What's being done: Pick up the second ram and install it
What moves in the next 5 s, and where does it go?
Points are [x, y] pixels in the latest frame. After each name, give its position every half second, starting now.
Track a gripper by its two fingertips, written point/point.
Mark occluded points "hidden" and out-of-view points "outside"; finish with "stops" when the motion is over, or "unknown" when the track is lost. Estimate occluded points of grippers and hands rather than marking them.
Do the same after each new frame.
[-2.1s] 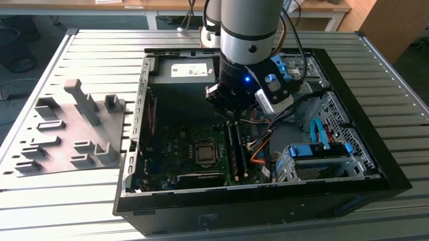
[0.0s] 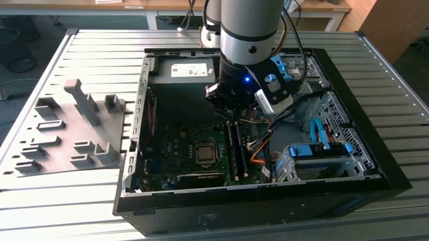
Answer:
gripper: [243, 114]/[243, 114] [243, 117]/[243, 117] [243, 118]/[243, 118] [240, 119]/[240, 119] [238, 117]/[238, 117] [238, 117]/[238, 117] [238, 118]/[238, 118] [239, 122]/[239, 122] [239, 123]/[239, 123] [238, 115]/[238, 115] [238, 116]/[238, 116]

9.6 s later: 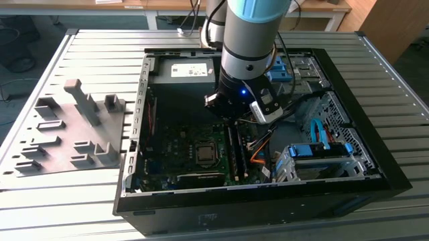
gripper: [238, 122]/[238, 122] [237, 123]/[237, 123] [237, 123]/[237, 123] [237, 124]/[237, 124] [237, 124]/[237, 124] [237, 121]/[237, 121] [238, 122]/[238, 122] [239, 129]/[239, 129] [240, 136]/[240, 136] [242, 143]/[241, 143] [243, 150]/[243, 150]

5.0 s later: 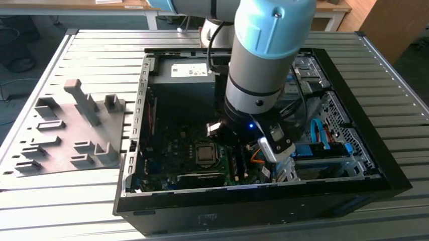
gripper: [243, 150]/[243, 150] [244, 156]/[244, 156] [244, 158]/[244, 158] [243, 160]/[243, 160] [243, 160]/[243, 160] [244, 157]/[244, 157] [244, 152]/[244, 152] [242, 143]/[242, 143] [242, 140]/[242, 140] [243, 136]/[243, 136] [244, 129]/[244, 129]

